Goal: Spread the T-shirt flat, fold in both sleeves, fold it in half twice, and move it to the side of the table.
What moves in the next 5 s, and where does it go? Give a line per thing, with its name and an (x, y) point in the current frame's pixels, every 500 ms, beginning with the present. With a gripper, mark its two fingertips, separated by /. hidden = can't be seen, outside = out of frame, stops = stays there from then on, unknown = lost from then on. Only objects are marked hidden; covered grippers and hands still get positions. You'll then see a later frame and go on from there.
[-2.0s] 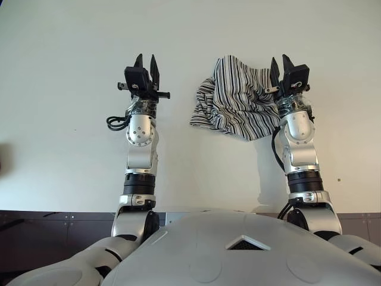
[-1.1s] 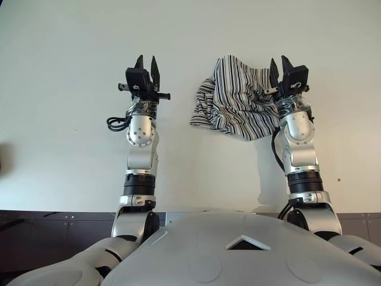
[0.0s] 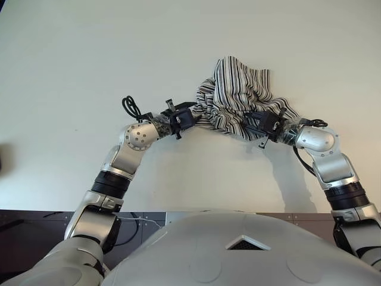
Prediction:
black and white striped T-shirt: (239, 101) (233, 104) (233, 106) (234, 106) (235, 107) (245, 113) (250, 109) (250, 101) (250, 104) (247, 107) (245, 106)
left gripper: (197, 103)/(202, 116) (196, 135)/(196, 149) (195, 127)/(196, 141) (193, 110)/(198, 122) (191, 92)/(199, 103) (200, 99)/(205, 112) (208, 93)/(212, 107) (198, 88)/(203, 101) (196, 97)/(200, 110) (193, 105)/(197, 118) (193, 107)/(197, 121)
right gripper: (243, 126)/(244, 114) (273, 86)/(279, 76) (263, 98)/(268, 88) (243, 123)/(246, 113) (224, 149)/(224, 137) (259, 158)/(260, 148) (277, 150)/(275, 140) (285, 138)/(282, 128) (288, 143)/(286, 133) (280, 147)/(280, 137) (256, 160)/(257, 150)

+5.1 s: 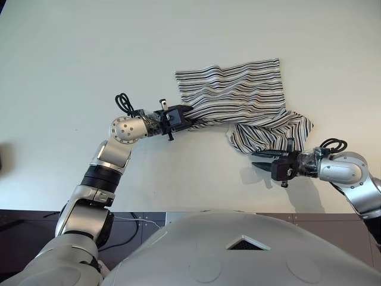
black and white striped T-shirt: (245, 106) (245, 106) (245, 106) (242, 116) (243, 114) (245, 109) (241, 110) (233, 113) (225, 117) stops
left gripper: (193, 108)/(197, 121) (193, 108)/(197, 121) (194, 108)/(198, 121) (187, 109)/(190, 123) (190, 110)/(192, 124) (196, 111)/(196, 126) (193, 118)/(191, 132) (183, 129)/(181, 141) (173, 140)/(170, 151) (174, 136)/(172, 143) (175, 131)/(174, 136)
right gripper: (251, 163)/(252, 154) (250, 161)/(251, 147) (250, 157)/(250, 153) (265, 163)/(266, 158) (277, 129)/(281, 122) (287, 85)/(295, 76) (286, 80)/(294, 71) (277, 102)/(283, 95) (268, 124)/(271, 119) (266, 126)/(269, 120) (264, 128)/(267, 122)

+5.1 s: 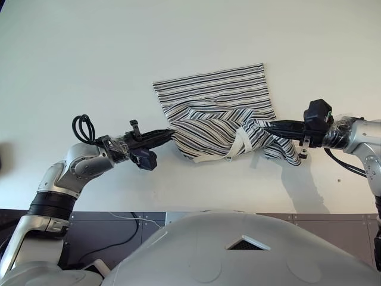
black and white striped T-shirt: (224, 116) (213, 104) (203, 91) (196, 82) (219, 97) (220, 100) (221, 102) (220, 97) (219, 93) (220, 106) (221, 115)
left gripper: (175, 130)/(174, 135) outside outside outside (158, 32)/(160, 36) (162, 17)/(168, 22) (180, 69)/(185, 76) (191, 108)/(193, 116) (186, 106)/(188, 114) (185, 144)/(186, 151) (184, 129)/(186, 137)
right gripper: (263, 129)/(267, 123) outside outside outside (269, 19)/(273, 16) (276, 16)/(284, 12) (276, 74)/(282, 66) (268, 106)/(271, 96) (263, 98)/(266, 87) (275, 151)/(275, 141) (282, 137)/(283, 128)

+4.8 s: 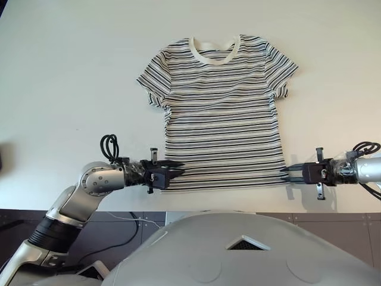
black and white striped T-shirt: (220, 114) (221, 115) (225, 111) (228, 110) (229, 110) (229, 110) (230, 110) (230, 110) stops
left gripper: (185, 164)/(185, 171) (182, 90)/(187, 99) (172, 74)/(177, 83) (162, 75)/(166, 82) (152, 80)/(155, 86) (147, 79)/(148, 84) (149, 69)/(151, 73) (152, 58)/(153, 61) (184, 51)/(186, 55) (198, 10)/(197, 20) (190, 67)/(196, 76)
right gripper: (281, 179)/(280, 170) (282, 89)/(287, 79) (274, 79)/(279, 70) (291, 61)/(297, 53) (316, 38)/(325, 31) (331, 24)/(341, 17) (325, 29)/(335, 22) (318, 33)/(328, 27) (308, 42)/(316, 36) (306, 48)/(314, 43) (310, 67)/(312, 60)

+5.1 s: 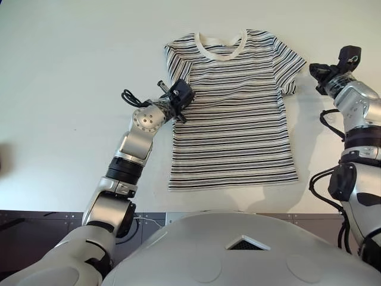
black and white striped T-shirt: (233, 111) (232, 110) (232, 110) (232, 110) (232, 110) (232, 110) (232, 110) (231, 110) (231, 113) (231, 122) (231, 122)
left gripper: (188, 84)/(195, 92) (186, 82)/(195, 91) (187, 80)/(195, 91) (188, 81)/(196, 91) (189, 81)/(197, 92) (189, 81)/(198, 91) (190, 82)/(198, 92) (190, 77)/(199, 87) (194, 71)/(200, 81) (197, 147)/(199, 155) (197, 125)/(200, 134)
right gripper: (311, 72)/(311, 64) (300, 67)/(301, 61) (303, 62)/(304, 58) (302, 53)/(302, 46) (303, 66)/(303, 61) (301, 68)/(301, 64) (298, 65)/(299, 60) (291, 80)/(293, 75) (271, 160)/(273, 151) (277, 187)/(277, 178) (284, 148)/(284, 141)

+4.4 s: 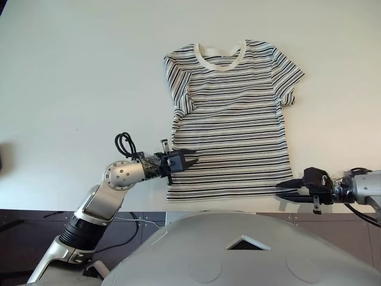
left gripper: (197, 151)/(199, 160) (197, 130)/(200, 138) (197, 108)/(201, 117) (198, 86)/(202, 96) (198, 86)/(202, 96) (199, 88)/(203, 97) (198, 89)/(204, 98) (194, 96)/(199, 105) (171, 151)/(173, 161) (165, 182)/(164, 192) (172, 189)/(168, 199)
right gripper: (276, 195)/(276, 185) (283, 156)/(283, 149) (290, 117)/(290, 112) (298, 79)/(298, 75) (291, 62)/(292, 59) (264, 67)/(265, 64) (254, 64)/(257, 58) (260, 96)/(264, 89) (281, 143)/(284, 135) (291, 162)/(294, 153) (293, 163)/(296, 154)

